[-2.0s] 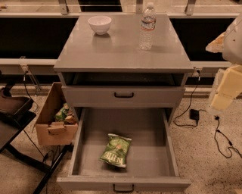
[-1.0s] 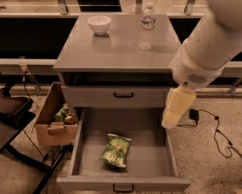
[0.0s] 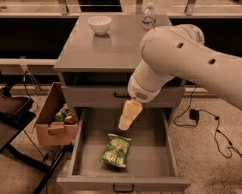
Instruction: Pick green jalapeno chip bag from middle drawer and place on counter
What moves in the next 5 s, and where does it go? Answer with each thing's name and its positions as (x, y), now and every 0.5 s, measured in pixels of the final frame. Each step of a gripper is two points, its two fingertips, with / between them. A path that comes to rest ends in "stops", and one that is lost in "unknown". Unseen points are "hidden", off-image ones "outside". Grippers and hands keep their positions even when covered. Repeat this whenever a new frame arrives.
green jalapeno chip bag: (116, 150) (116, 150) (116, 150) (116, 150) (116, 151) (115, 151) (115, 152) (115, 153) (115, 154) (118, 157) (126, 166)
robot gripper: (123, 129)/(123, 124) (111, 138)/(112, 132) (99, 148)/(101, 142) (98, 152)/(100, 146) (99, 157)/(101, 150) (102, 162)/(105, 153) (105, 168)/(108, 155) (106, 167)/(108, 157) (106, 165)/(108, 159) (110, 166)/(111, 162) (120, 170)/(121, 166)

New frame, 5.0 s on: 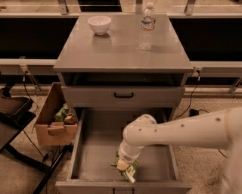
green jalapeno chip bag: (126, 166) (135, 153) (139, 129) (132, 99) (128, 78) (126, 77) (121, 65) (116, 40) (104, 22) (94, 17) (90, 15)
robot gripper: (120, 170)/(121, 166) (128, 157)/(129, 154) (133, 133)/(133, 130) (125, 103)/(126, 99) (121, 82)/(122, 78) (120, 81)/(120, 76) (115, 69)/(116, 65) (110, 43)/(111, 40) (98, 25)/(99, 22) (88, 19)/(89, 16) (84, 16)/(84, 13)

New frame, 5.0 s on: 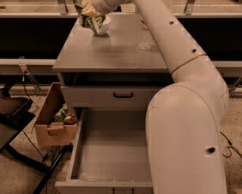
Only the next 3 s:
green jalapeno chip bag: (90, 15) (90, 18) (91, 34) (91, 48) stops
robot gripper: (84, 16)/(84, 13) (84, 17)/(84, 12) (87, 25)/(86, 19) (89, 34)/(87, 26) (105, 28)/(103, 20) (135, 20)/(133, 12) (180, 13)/(176, 5)

